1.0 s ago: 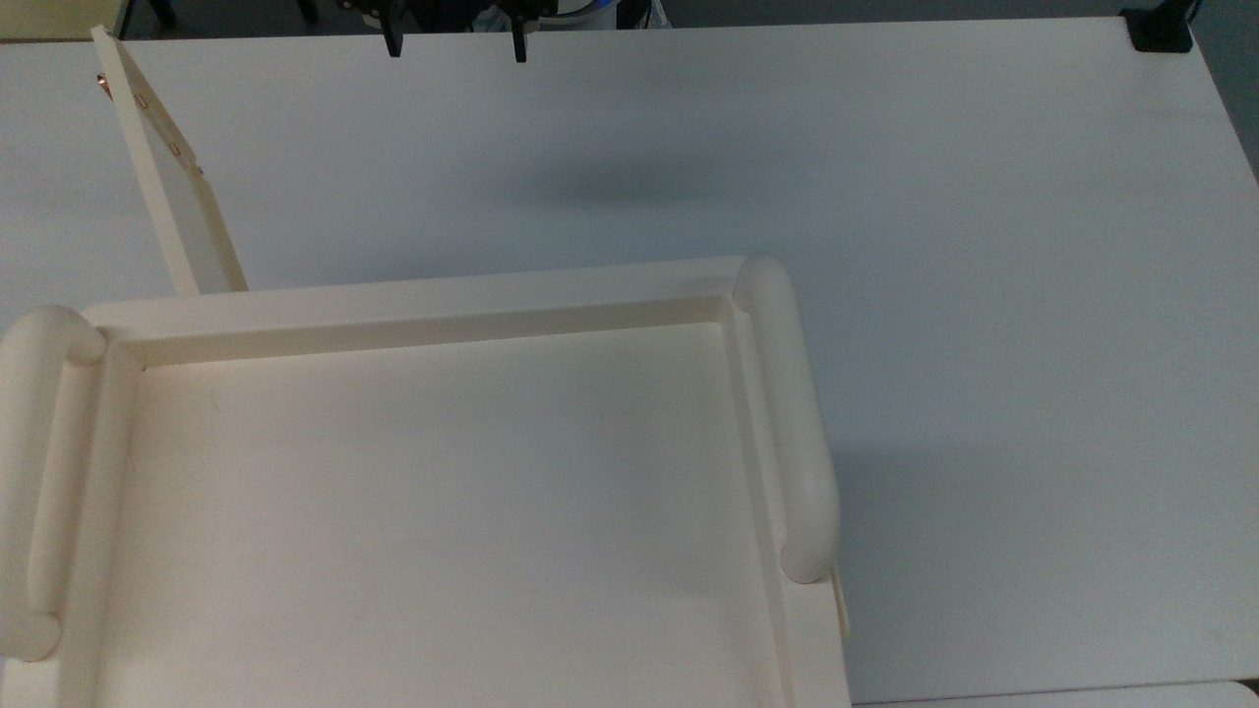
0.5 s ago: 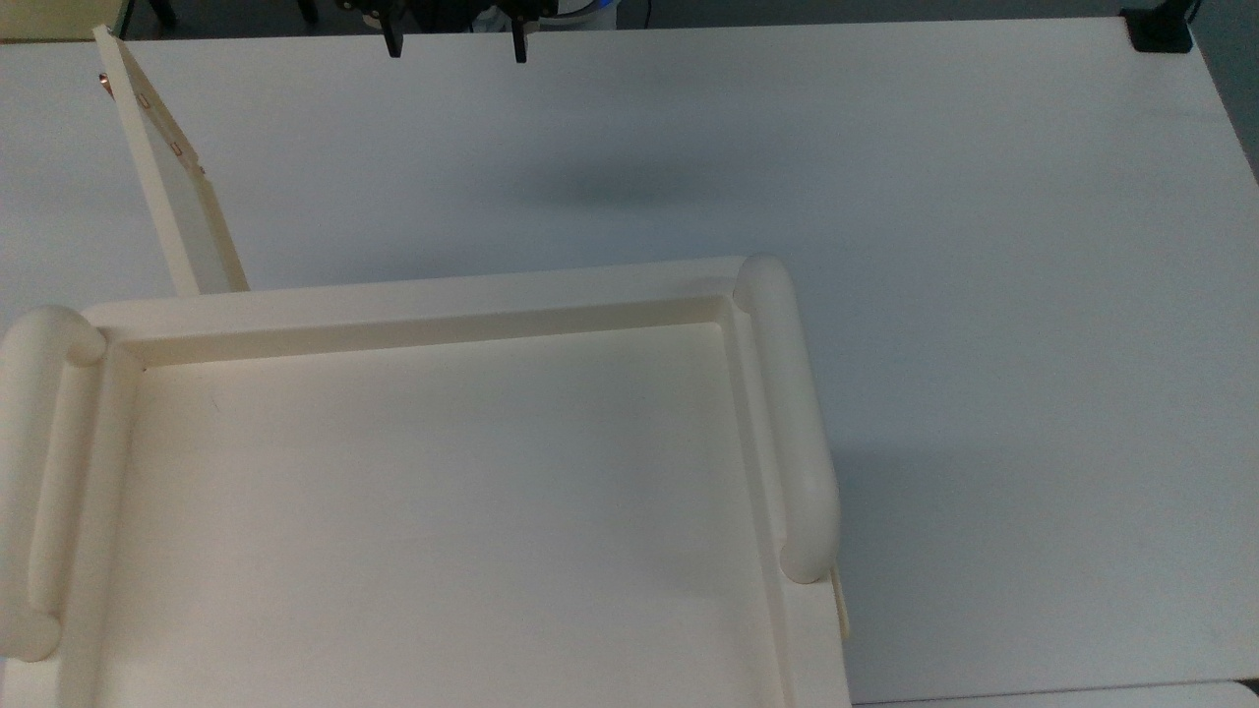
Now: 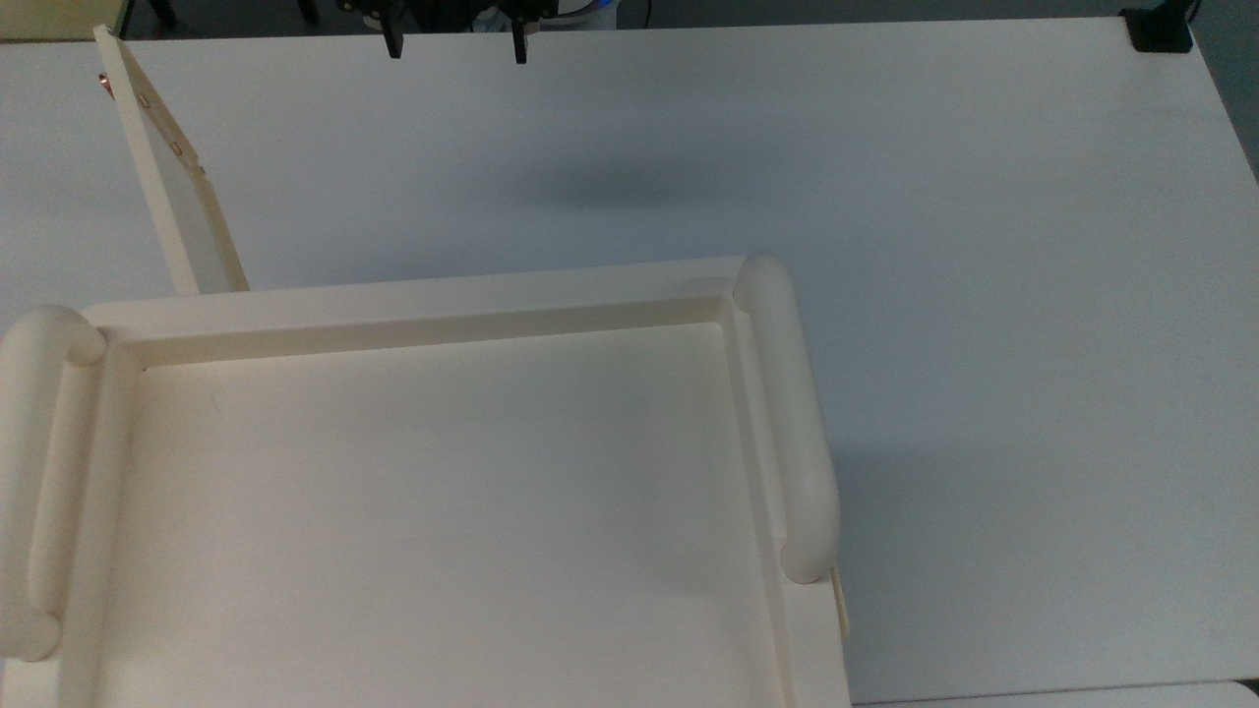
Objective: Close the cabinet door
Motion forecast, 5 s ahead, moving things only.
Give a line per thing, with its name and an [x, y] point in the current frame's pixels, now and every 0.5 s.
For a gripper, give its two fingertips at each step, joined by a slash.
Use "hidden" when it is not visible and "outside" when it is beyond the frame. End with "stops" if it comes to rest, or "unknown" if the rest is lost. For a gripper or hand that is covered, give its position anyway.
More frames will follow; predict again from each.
cream cabinet door: [179, 181] [179, 181] [179, 181] [179, 181] [179, 181] [179, 181] [188, 181] [274, 183] [426, 232] hidden hidden
gripper: [403, 58]/[517, 63] [402, 61]/[516, 60] [385, 52]/[443, 49] outside outside [11, 80]/[12, 80] [58, 160]/[59, 160] [195, 231]/[196, 232] [321, 309]/[322, 309] [376, 390]/[377, 390] [378, 387]/[379, 388]

